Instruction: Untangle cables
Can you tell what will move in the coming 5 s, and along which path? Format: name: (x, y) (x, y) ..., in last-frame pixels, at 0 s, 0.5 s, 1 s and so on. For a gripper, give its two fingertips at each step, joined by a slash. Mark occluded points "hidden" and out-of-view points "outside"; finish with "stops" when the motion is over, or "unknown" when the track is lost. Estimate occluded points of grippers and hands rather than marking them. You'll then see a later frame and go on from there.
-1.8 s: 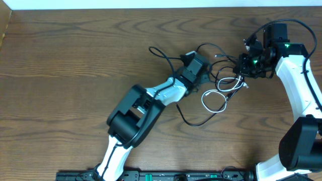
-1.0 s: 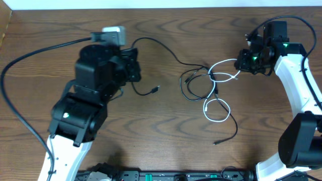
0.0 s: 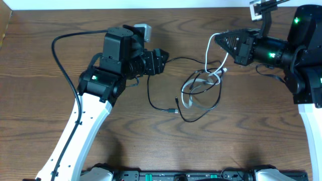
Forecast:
white cable: (207, 74) (209, 73) (211, 72) (220, 68) (233, 61) (240, 59) (239, 60) (237, 64) (233, 80) (228, 95) (213, 86)
long black cable: (185, 92) (186, 93) (187, 94) (188, 96) (190, 98) (192, 100) (191, 100) (190, 99) (186, 98) (182, 97) (169, 96)
short black cable: (202, 81) (204, 83) (206, 85) (210, 87) (215, 90) (218, 93) (215, 95) (213, 94) (209, 94) (205, 94) (190, 86)
robot's left gripper: (153, 54)/(169, 56) (183, 67)/(192, 72) (206, 74)/(212, 80) (198, 73)/(203, 77) (198, 70)/(205, 75) (214, 80)/(221, 87) (212, 71)/(221, 78) (214, 77)/(224, 82) (205, 82)/(206, 82) (189, 82)/(190, 82) (189, 51)/(190, 51)
robot's right gripper: (216, 38)/(216, 38) (214, 41)/(214, 41) (214, 42)/(214, 42) (265, 11)/(265, 11) (262, 15)/(262, 15) (260, 16)/(260, 16) (260, 18)/(260, 18) (258, 18)/(258, 18) outside outside (275, 12)/(284, 14)

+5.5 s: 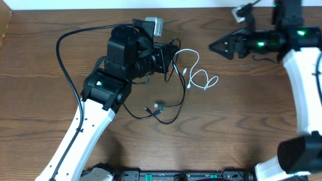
white cable: (196, 72) (190, 72) (185, 72) (180, 67) (171, 59) (164, 62) (167, 63) (168, 63) (165, 62) (167, 65) (168, 68)
long black cable: (155, 95) (153, 95) (150, 95) (148, 94) (143, 93) (142, 99) stops
short black cable: (173, 78) (168, 78) (163, 77) (159, 76) (153, 76) (152, 80) (159, 80) (159, 79) (155, 78) (156, 80) (156, 80)
robot's left gripper: (176, 47)/(177, 47) (162, 45)/(163, 45) (157, 44)/(158, 43) (157, 45)/(158, 45) (136, 49)/(137, 49) (147, 50)/(148, 50) (163, 56)/(163, 56) (158, 54)/(159, 54) (148, 52)/(149, 52) (156, 57)/(156, 57) (156, 58)/(157, 58)
robot's right gripper: (210, 47)/(221, 41) (178, 47)/(186, 49) (159, 47)/(167, 49) (158, 49)/(158, 50) (188, 34)/(188, 34) (196, 37)/(206, 36) (184, 62)/(191, 49) (164, 37)/(168, 28) (175, 33)/(179, 29) (175, 49)/(172, 38) (162, 53)/(162, 53)

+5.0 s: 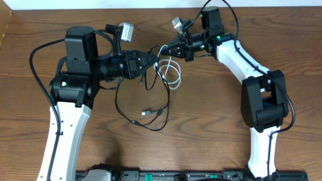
white cable: (168, 68) (183, 69) (221, 59) (176, 105) (174, 103) (175, 103) (176, 101) (190, 89) (236, 64) (282, 40) (309, 30)
long black cable: (143, 101) (146, 84) (155, 74) (131, 112) (134, 107) stops
short black cable: (156, 80) (151, 64) (148, 54) (130, 88) (137, 83) (135, 89) (135, 89) (136, 89) (139, 87) (142, 86) (144, 85)
robot's left gripper: (156, 58)/(157, 58) (127, 52)/(128, 52) (108, 54)/(110, 54) (112, 62)/(113, 61) (121, 57)/(123, 57) (114, 63)/(120, 62) stops
robot's right gripper: (162, 52)/(162, 52) (202, 47)/(202, 47) (241, 26)/(241, 26) (262, 26)/(262, 26) (211, 57)/(219, 53) (176, 101)/(180, 91) (162, 108)/(162, 102) (185, 51)/(185, 51) outside outside outside

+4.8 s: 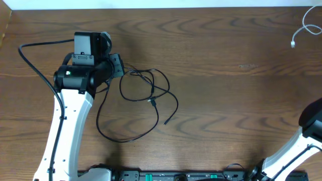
white cable: (310, 25) (307, 37) (306, 44) stops
long black cable: (134, 108) (134, 108) (134, 108) (134, 107) (145, 101) (157, 99) (154, 101) (151, 98) (150, 97) (161, 94) (174, 91)
short black cable: (144, 85) (144, 85) (144, 85) (145, 84) (153, 79) (164, 71) (159, 60) (155, 50) (151, 47) (132, 52) (122, 58)
robot's left gripper: (114, 64)/(121, 63) (114, 64)/(121, 63) (126, 73)/(133, 71) (140, 78)/(150, 72) (156, 62)/(157, 62) (162, 47)/(163, 47) (162, 22)/(163, 22) (137, 17)/(138, 17) (134, 16)/(135, 15) (103, 14)/(105, 14) (110, 25)/(111, 24)
robot's right gripper: outside (313, 19)/outside (232, 31)/(249, 36) (222, 42)/(244, 44) (219, 45)/(241, 46) (205, 46)/(220, 45) (199, 51)/(214, 50) (183, 61)/(196, 60) (169, 65)/(180, 64) (192, 67)/(204, 67) (194, 61)/(210, 61)

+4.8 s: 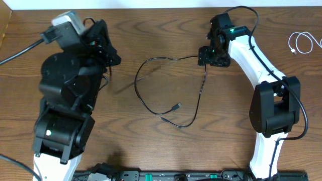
long black cable: (173, 92) (174, 91) (175, 91) (175, 91) (175, 91) (175, 90) (181, 86) stops
short black cable: (113, 58) (136, 58) (141, 59) (140, 62) (146, 58) (167, 46) (257, 18) (302, 70) (315, 78) (318, 80) (319, 80)
robot's left gripper: (103, 23)/(104, 23) (123, 27)/(124, 27) (127, 22)/(128, 22) (127, 19)/(127, 18) (131, 22)/(131, 21) (125, 41)/(139, 27) (123, 52)/(141, 43) (123, 52)/(142, 44) (123, 52)/(142, 44) (122, 56)/(141, 48) (122, 56)/(141, 48)
robot's right gripper: (199, 63)/(214, 64) (181, 49)/(191, 43) (157, 57)/(157, 43) (140, 62)/(138, 49) (137, 53)/(137, 53) (169, 14)/(169, 14) outside outside outside outside outside

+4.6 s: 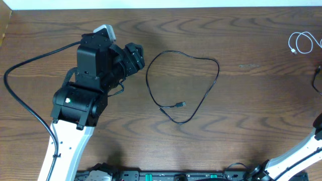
white cable: (306, 43) (306, 43) (306, 43) (306, 43) (306, 43) (306, 43) (307, 46) (307, 49) (307, 49) hidden hidden
long black cable: (181, 86) (181, 86) (181, 86) (180, 87) (190, 77) (250, 30) (295, 52) (309, 80) (314, 78) (313, 75) (313, 75)
robot's left gripper: (122, 56)/(141, 48) (122, 56)/(141, 48) (120, 66)/(141, 62) (120, 67)/(140, 63) (119, 68)/(140, 64) (119, 68)/(140, 64) (119, 68)/(140, 64) (120, 68)/(140, 64) (120, 68)/(140, 64) (121, 68)/(141, 64) (118, 69)/(145, 63)
robot's right gripper: outside (317, 42)/outside (239, 43)/(254, 47) (207, 61)/(215, 61) (204, 62)/(204, 62) outside outside outside outside outside (280, 29)/(297, 36)

